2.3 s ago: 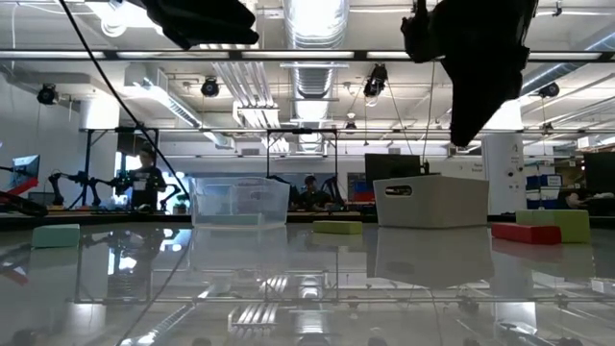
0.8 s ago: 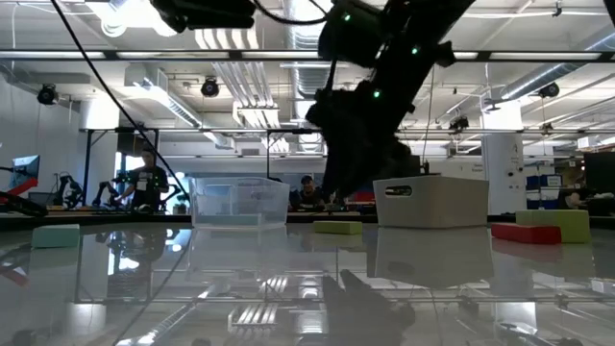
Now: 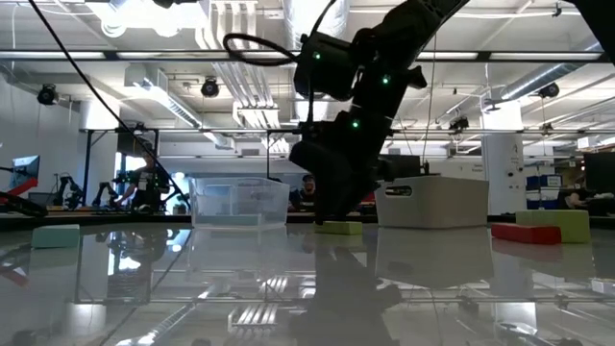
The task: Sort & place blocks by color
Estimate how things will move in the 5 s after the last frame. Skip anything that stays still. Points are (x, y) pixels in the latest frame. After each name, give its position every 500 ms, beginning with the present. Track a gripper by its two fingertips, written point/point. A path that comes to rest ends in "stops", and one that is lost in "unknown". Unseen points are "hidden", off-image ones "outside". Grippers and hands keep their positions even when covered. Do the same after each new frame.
flat yellow-green block: (338, 228) (343, 203) (367, 164) (417, 157) hidden hidden hidden hidden hidden hidden hidden
light blue block: (56, 235) (56, 235) (56, 235) (56, 235) (56, 235) (56, 235) (56, 235) (56, 235) (56, 235) (56, 235) (75, 234)
robot's left gripper: outside outside outside outside outside outside (230, 63)/(238, 52) (142, 170)/(138, 168) (74, 203)/(74, 203) (75, 218)/(74, 218) (142, 217)/(142, 217)
robot's right gripper: (320, 221)/(336, 219) (324, 229)/(333, 228) (352, 151)/(358, 154) (408, 156)/(413, 156) (436, 192)/(442, 191) (425, 183)/(436, 181) (407, 135)/(414, 137) (398, 108)/(402, 112) (395, 109)/(398, 112) (399, 118)/(402, 120) (400, 117)/(402, 119)

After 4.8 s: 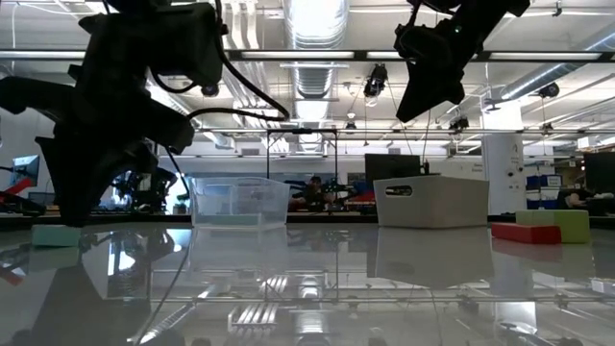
light blue block: (56, 235) (98, 233) (101, 233) (101, 233) (101, 233) (110, 224) (179, 163) (238, 145) (245, 184) (242, 214) (241, 219)
robot's left gripper: (72, 225)/(72, 225) (170, 180)/(169, 180) (114, 202)/(96, 199) (132, 210)/(87, 208) (126, 224)/(80, 224) (105, 235)/(80, 236) (165, 172)/(148, 171) (242, 144)/(238, 145) (239, 176)/(241, 178) (246, 149)/(251, 149) (273, 62)/(273, 53)
robot's right gripper: (400, 118)/(402, 121) (400, 116)/(402, 118) (401, 118)/(404, 120) (403, 120)/(405, 123) (402, 123)/(405, 125) (403, 126)/(405, 128) (403, 120)/(405, 122) (405, 115)/(407, 117) (405, 115)/(407, 117) (409, 115)/(411, 117) (432, 129)/(435, 133)

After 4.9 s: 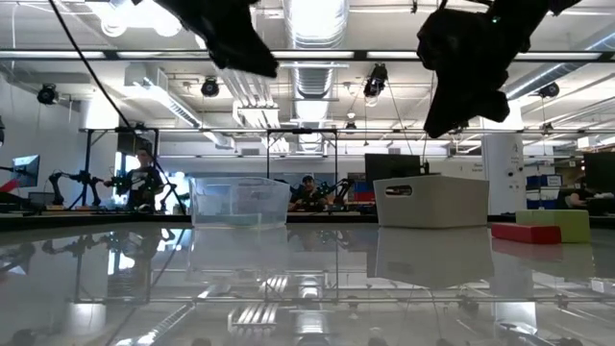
red block: (526, 234) (526, 234) (526, 234) (521, 229) (522, 229) (427, 156) (328, 48) (320, 30) (300, 34) (199, 59) (82, 24)
robot's left gripper: (272, 75)/(273, 67) (261, 31)/(259, 16) (258, 39)/(255, 26) (257, 41)/(255, 30) (258, 46)/(257, 36) (257, 54)/(257, 39) (288, 41)/(285, 19) (322, 24)/outside (326, 38)/(327, 33) (247, 75)/(244, 70) outside
robot's right gripper: (429, 131)/(432, 134) (440, 135)/(444, 140) (506, 210)/(513, 210) (494, 228)/(517, 225) (474, 236)/(489, 235) (387, 155)/(389, 157) (313, 5)/(313, 10) outside/(311, 4) outside/(313, 6) outside outside/(344, 19)

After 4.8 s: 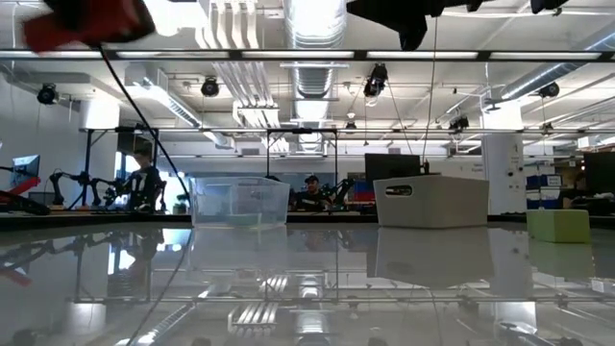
yellow-green cube: (548, 225) (548, 225) (548, 225) (548, 225) (548, 225) (548, 225) (554, 225) (559, 223) (555, 217) (480, 170) (431, 146)
robot's left gripper: (85, 36)/(76, 28) outside outside outside outside (89, 69)/(71, 65) (105, 89)/(90, 89) (112, 93)/(98, 93) (116, 92)/(102, 93) (135, 86)/(123, 87) (186, 79)/(176, 81)
robot's right gripper: outside/(347, 8) (342, 1)/(342, 25) (342, 2)/(342, 26) (343, 9)/(344, 34) (415, 144)/(429, 156) (526, 187)/(549, 189) (542, 228)/(566, 223) (548, 231)/(561, 227) (538, 224)/(550, 221) (475, 186)/(485, 189) (398, 129)/(405, 134)

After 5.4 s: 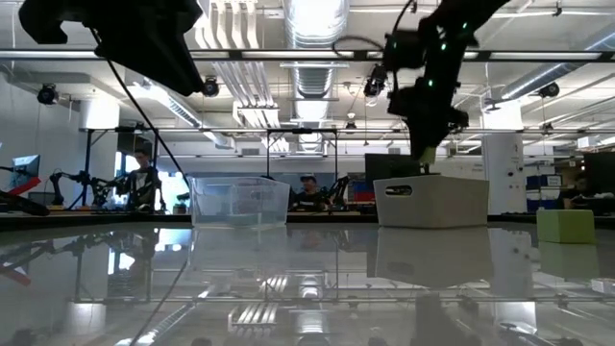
yellow-green cube: (566, 226) (566, 226) (566, 226) (566, 226) (566, 226) (562, 226) (545, 226) (538, 226) (532, 226) (510, 208) (463, 164)
robot's left gripper: (196, 87)/(189, 89) (191, 106)/(183, 109) (193, 108)/(185, 112) (208, 95)/(201, 97) stops
robot's right gripper: (416, 160)/(423, 160) (429, 199)/(435, 198) (429, 193)/(438, 189) (418, 133)/(427, 138) (513, 110)/(520, 119) (610, 193)/(576, 189) (574, 231)/(549, 224) (562, 228)/(559, 227) (547, 181)/(557, 184) (530, 224)/(542, 221) (517, 218)/(523, 217)

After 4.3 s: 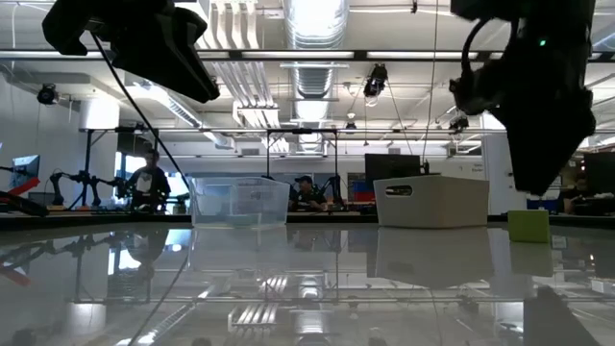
yellow-green cube: (529, 226) (482, 182) (435, 137) (409, 130) hidden hidden hidden hidden hidden hidden hidden
robot's left gripper: (211, 93)/(205, 95) (211, 93)/(205, 95) (212, 92)/(206, 94) (233, 92)/(229, 95) (235, 87)/(233, 90) (234, 108)/(233, 109) (243, 100)/(242, 99) (246, 96)/(245, 96) (248, 93)/(248, 92) stops
robot's right gripper: (524, 188)/(537, 193) (533, 238)/(539, 235) (453, 129)/(460, 133) (410, 135)/(417, 137) (411, 194)/(417, 194) (403, 193)/(415, 193) (394, 138)/(403, 142) (391, 109)/(397, 116) (552, 96)/(558, 115) outside outside

